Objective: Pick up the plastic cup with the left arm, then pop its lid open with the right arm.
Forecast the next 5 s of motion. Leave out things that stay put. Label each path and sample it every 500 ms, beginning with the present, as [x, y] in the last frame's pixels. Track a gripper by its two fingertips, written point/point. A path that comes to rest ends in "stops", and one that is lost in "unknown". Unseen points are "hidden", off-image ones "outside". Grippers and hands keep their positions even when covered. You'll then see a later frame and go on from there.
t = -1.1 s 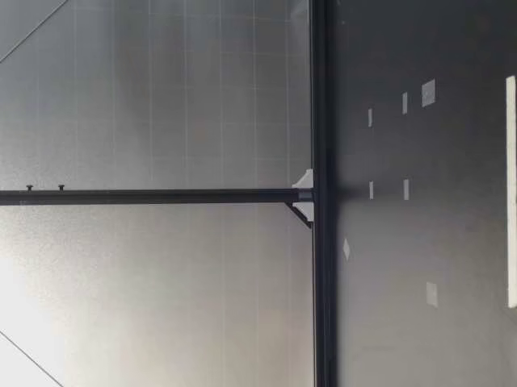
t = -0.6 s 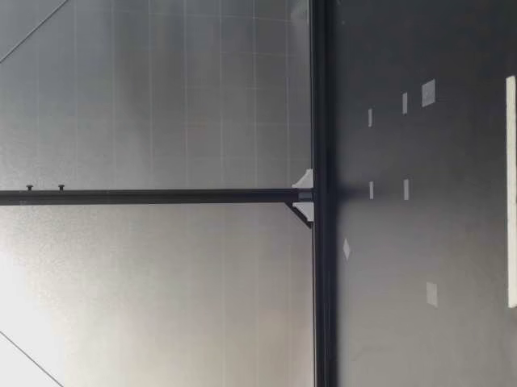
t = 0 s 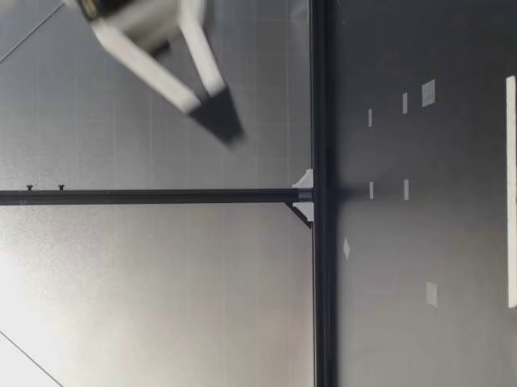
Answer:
translucent plastic cup: hidden hidden hidden hidden hidden hidden hidden hidden hidden [317, 284] [232, 260]
clear plastic lid: hidden hidden hidden hidden hidden hidden hidden hidden hidden [306, 268] [215, 250]
left gripper: outside outside outside outside outside outside outside outside outside [360, 297]/[336, 286] [270, 260]/[252, 258]
right gripper: [237, 142]/[233, 140] [349, 219]/[343, 214] [462, 295]/[453, 288] outside outside outside outside outside outside [347, 143]/[355, 134] [201, 181]/[274, 189]

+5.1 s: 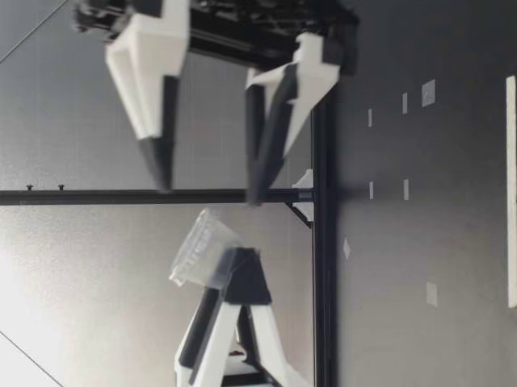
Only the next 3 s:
translucent plastic cup: [210, 254] [205, 259] [228, 257] [188, 264] stops
clear plastic lid: [192, 246] [186, 255] [284, 216] [425, 146] [421, 149] stops
left gripper: [247, 251]/[231, 251] [246, 249]/[229, 251] [272, 249]/[252, 247] [227, 252]/[210, 252] stops
right gripper: [165, 191]/[254, 203] [114, 202]/[214, 224] [0, 129]/[71, 173] [100, 134]/[137, 159] [132, 139]/[151, 162] [139, 141]/[156, 163] [143, 142]/[159, 163]

